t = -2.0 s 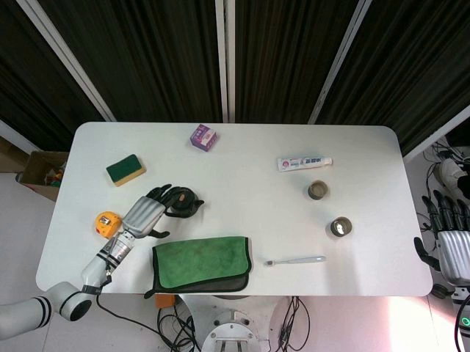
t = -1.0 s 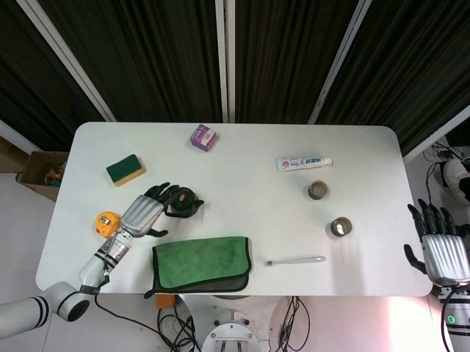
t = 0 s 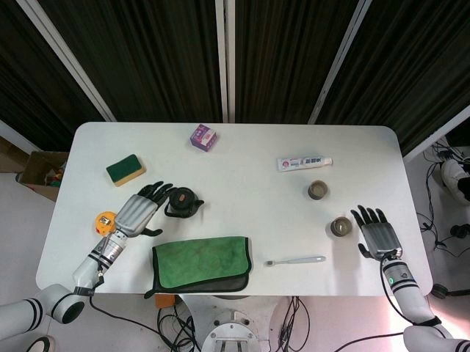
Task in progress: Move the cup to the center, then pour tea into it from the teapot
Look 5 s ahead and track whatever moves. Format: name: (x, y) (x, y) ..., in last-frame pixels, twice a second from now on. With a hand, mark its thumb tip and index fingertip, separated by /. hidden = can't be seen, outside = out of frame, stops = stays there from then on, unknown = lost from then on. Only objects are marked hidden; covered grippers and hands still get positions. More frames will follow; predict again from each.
small gray-brown cup: (341, 227) (341, 227) (341, 227) (341, 226) (339, 225) (325, 218) (287, 210) (254, 207) (238, 205) stops
left hand: (162, 231)/(176, 188) (162, 230)/(177, 187) (162, 230)/(177, 188) (161, 230)/(176, 188) (160, 230)/(175, 188) (158, 230)/(173, 187) (153, 229)/(167, 186) (149, 228)/(161, 186) stops
right hand: (360, 244)/(352, 210) (345, 240)/(336, 208) (340, 236)/(332, 207) (341, 235)/(335, 212) (339, 233)/(334, 213) (326, 227)/(320, 207) (290, 219)/(280, 200) (258, 216)/(245, 197) (242, 215)/(228, 196) (239, 214)/(220, 191) (247, 210)/(225, 181)

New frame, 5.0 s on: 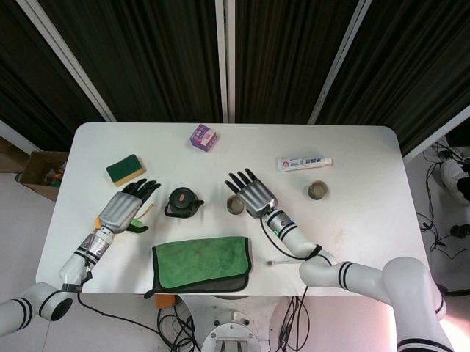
left hand: (148, 227)/(160, 185) (155, 229)/(168, 186) (167, 227)/(182, 185) (179, 218)/(195, 176) (175, 209)/(193, 165) (179, 198)/(195, 157) (185, 200)/(193, 173) (195, 196)/(187, 185) (200, 190)/(185, 189) (203, 192)/(186, 191) (204, 197)/(187, 193)
right hand: (247, 210)/(225, 181) (314, 201)/(302, 164) (375, 205)/(379, 162) (390, 206)/(398, 163) (392, 208)/(399, 166) stops

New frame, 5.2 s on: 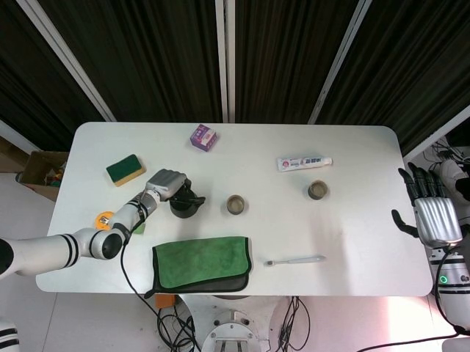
black teapot: (184, 202) (184, 202) (183, 202) (183, 203) (181, 204) (182, 204) (185, 198) (184, 193) (183, 192) (181, 189) (180, 186)
left hand: (204, 199)/(188, 194) (203, 201)/(186, 197) (203, 203)/(185, 198) (200, 207)/(184, 200) (199, 208)/(182, 200) (201, 205)/(184, 195) (204, 197)/(185, 189) (203, 185)/(185, 185) (200, 184)/(183, 185) (196, 183)/(182, 182) (195, 182)/(182, 181)

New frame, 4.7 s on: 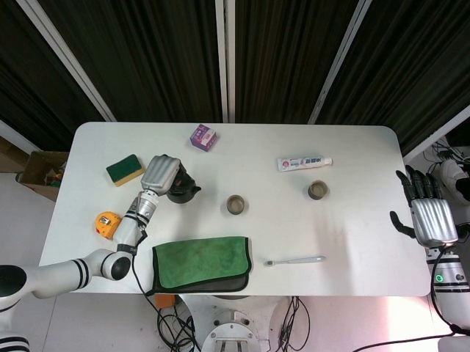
black teapot: (181, 188) (180, 185) (184, 185) (195, 188) (207, 191) (215, 192) stops
left hand: (195, 182)/(181, 181) (196, 182)/(183, 180) (200, 184)/(189, 181) (211, 187)/(198, 183) (222, 191)/(211, 188) (229, 193)/(218, 189) (232, 193)/(221, 189) (233, 194)/(223, 189) (234, 195)/(224, 190) stops

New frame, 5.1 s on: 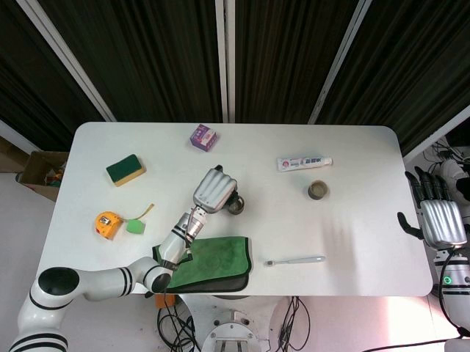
left hand: (236, 197)/(225, 191) (236, 197)/(224, 191) (235, 196)/(223, 191) (234, 195)/(222, 190) (234, 195)/(222, 190) (232, 194)/(221, 189) (232, 194)/(220, 189) (232, 195)/(220, 189) (232, 195)/(220, 190) (231, 194)/(221, 189) (232, 184)/(221, 180)

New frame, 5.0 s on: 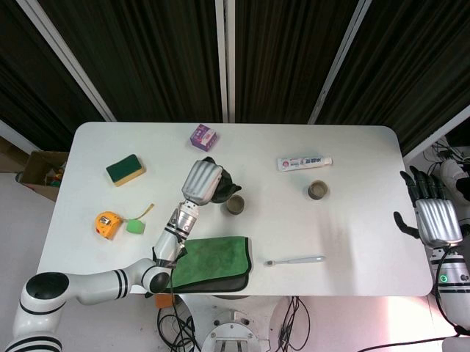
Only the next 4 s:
black teapot: (218, 187) (196, 189) (180, 192) (177, 196) (180, 198) stops
left hand: (232, 184)/(221, 180) (209, 185)/(195, 180) (192, 189)/(180, 184) (189, 193)/(177, 187) (192, 195)/(179, 189) (193, 198)/(180, 190) (197, 203)/(183, 192) (199, 203)/(187, 190) (197, 200)/(189, 178)

